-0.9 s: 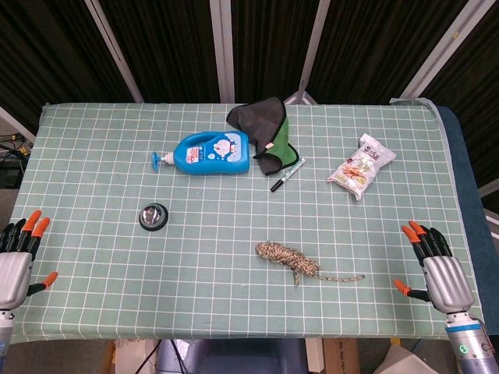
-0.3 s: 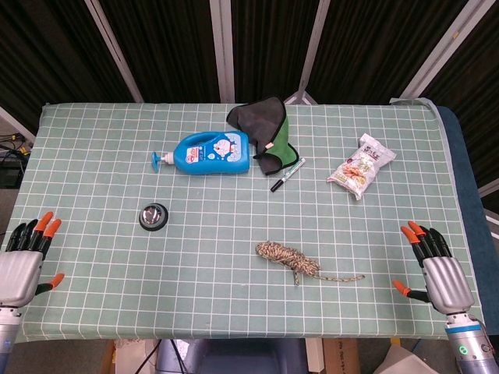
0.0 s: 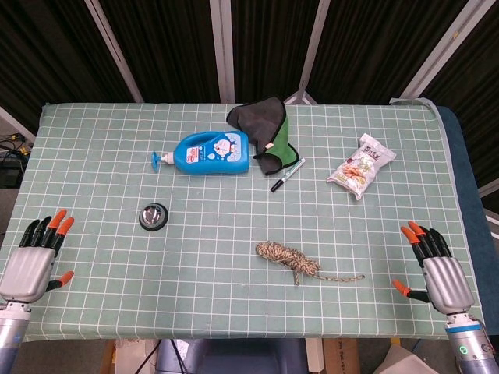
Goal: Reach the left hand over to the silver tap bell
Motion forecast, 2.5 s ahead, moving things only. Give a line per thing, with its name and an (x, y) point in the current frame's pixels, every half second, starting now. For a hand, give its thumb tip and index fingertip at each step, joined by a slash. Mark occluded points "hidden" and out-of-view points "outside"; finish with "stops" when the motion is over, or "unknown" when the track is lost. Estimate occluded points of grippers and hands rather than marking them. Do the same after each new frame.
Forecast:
left robot hand: (72, 273)/(73, 219) (106, 238)/(121, 204) (136, 228)/(153, 197) (135, 238)/(152, 206) (142, 225)/(156, 194) (107, 241)/(111, 192)

